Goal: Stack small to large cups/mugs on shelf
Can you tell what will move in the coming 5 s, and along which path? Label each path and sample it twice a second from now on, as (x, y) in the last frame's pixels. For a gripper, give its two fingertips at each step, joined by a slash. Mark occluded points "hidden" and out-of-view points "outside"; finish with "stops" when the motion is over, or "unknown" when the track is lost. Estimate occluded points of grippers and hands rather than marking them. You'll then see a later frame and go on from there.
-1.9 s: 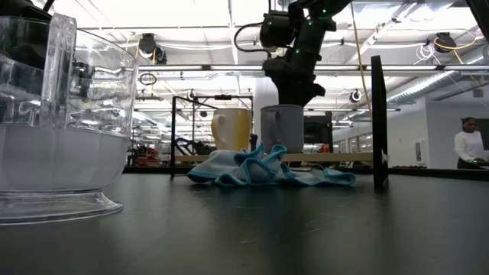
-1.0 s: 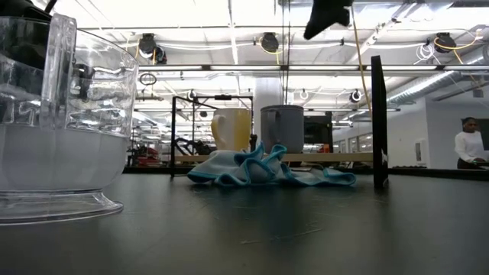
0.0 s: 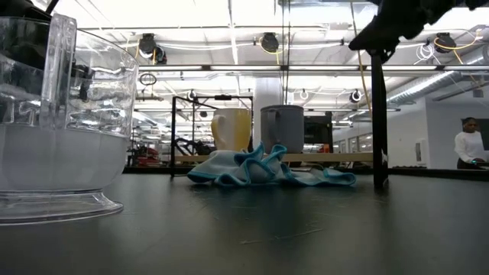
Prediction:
right gripper: (349, 46)/(352, 49) (348, 49)/(351, 52) (364, 23)/(368, 25) (388, 31)/(393, 34) (425, 23)/(431, 24) (454, 18)/(461, 18) (454, 21)/(461, 21) (454, 21)/(461, 21) (453, 18)/(461, 18) stops

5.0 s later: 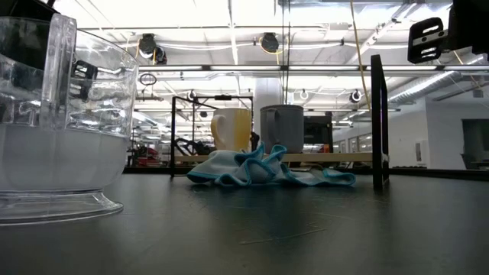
clear glass mug: (58, 120) (58, 120) (58, 120) (58, 120) (58, 120) (58, 120) (58, 120) (58, 120) (58, 120) (53, 112) (40, 92)
left gripper: (49, 62)/(41, 59) (48, 61)/(40, 58) (40, 58)/(31, 58) (40, 6)/(6, 8) (86, 31)/(50, 31) (114, 74)/(87, 70) (109, 92)/(86, 99) (108, 102)/(86, 115) (103, 101)/(82, 111) (97, 97)/(78, 100) (87, 87)/(75, 78)

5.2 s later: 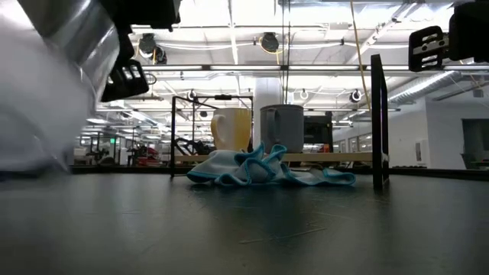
clear glass mug: (34, 84) (64, 65) (184, 100) (246, 98) (269, 104) (265, 128) (259, 140) (266, 140) stops
left gripper: (83, 82)/(73, 69) (116, 71)/(106, 65) (216, 93)/(210, 95) (270, 79)/(265, 82) (287, 74)/(283, 77) (292, 92)/(287, 95) (291, 109)/(285, 113) (292, 110)/(285, 114) outside outside outside
right gripper: (453, 21)/(461, 21) (453, 21)/(461, 21) (452, 21)/(460, 21) (452, 21)/(460, 21) (452, 21)/(459, 21) (447, 19)/(455, 19) (436, 19)/(445, 19) stops

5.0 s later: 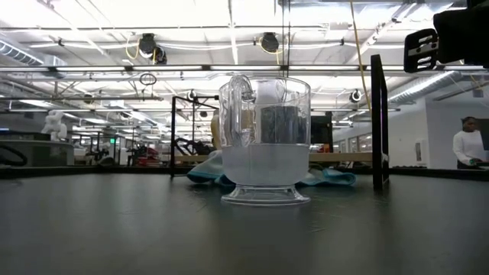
left gripper: outside outside (73, 102)/(53, 97) (96, 116)/(77, 111) (96, 121)/(78, 116) (96, 121)/(78, 116) (97, 120)/(79, 116) (98, 118)/(79, 116) (98, 120)/(80, 117) stops
right gripper: (436, 18)/(445, 18) (414, 7)/(422, 7) (382, 2)/(390, 2) outside (267, 35)/(272, 34) (265, 13)/(271, 15) (266, 30)/(264, 13) (267, 47)/(256, 10) (259, 40)/(239, 12) (252, 33)/(223, 14) (249, 25)/(227, 10)

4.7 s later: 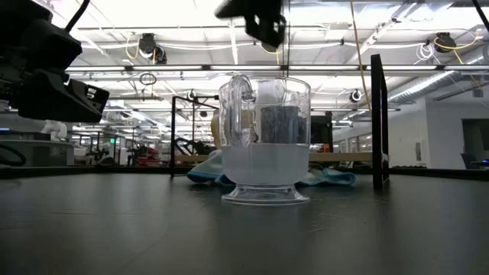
left gripper: (98, 121)/(82, 119) (97, 124)/(82, 121) (96, 126)/(82, 123) (96, 126)/(82, 123) (97, 126)/(83, 124) (96, 129)/(84, 127) (95, 132)/(85, 130) stops
right gripper: (248, 31)/(216, 15) (249, 22)/(234, 7) (258, 19)/(257, 5) (291, 37)/(294, 24) (285, 64)/(289, 61) (278, 86)/(283, 88) (274, 99)/(280, 101) (277, 102)/(281, 107) (267, 97)/(279, 112) (260, 92)/(274, 112) (263, 101)/(273, 111)

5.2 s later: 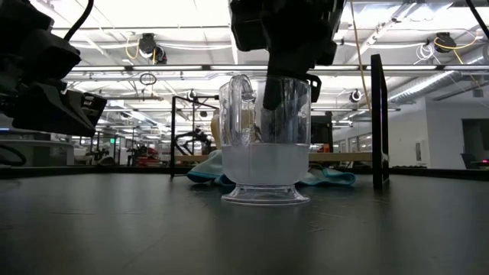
clear glass mug: (266, 140) (267, 140) (268, 140) (269, 134) (273, 106) (280, 83) (296, 75) (302, 55) (321, 50) stops
left gripper: (93, 135)/(86, 133) (93, 136)/(86, 134) (93, 137)/(86, 135) (92, 138)/(86, 135) (92, 138)/(86, 136) (92, 138)/(86, 136) (92, 138)/(86, 136) (92, 138)/(86, 136) (92, 138)/(86, 136) (108, 103)/(102, 104) (111, 89)/(105, 90)
right gripper: (266, 107)/(273, 110) (266, 111)/(273, 115) (266, 116)/(272, 120) (267, 115)/(273, 120) (271, 95)/(277, 99) (278, 78)/(283, 81) (294, 70)/(299, 72) (301, 54)/(306, 55) (320, 48)/(325, 50) stops

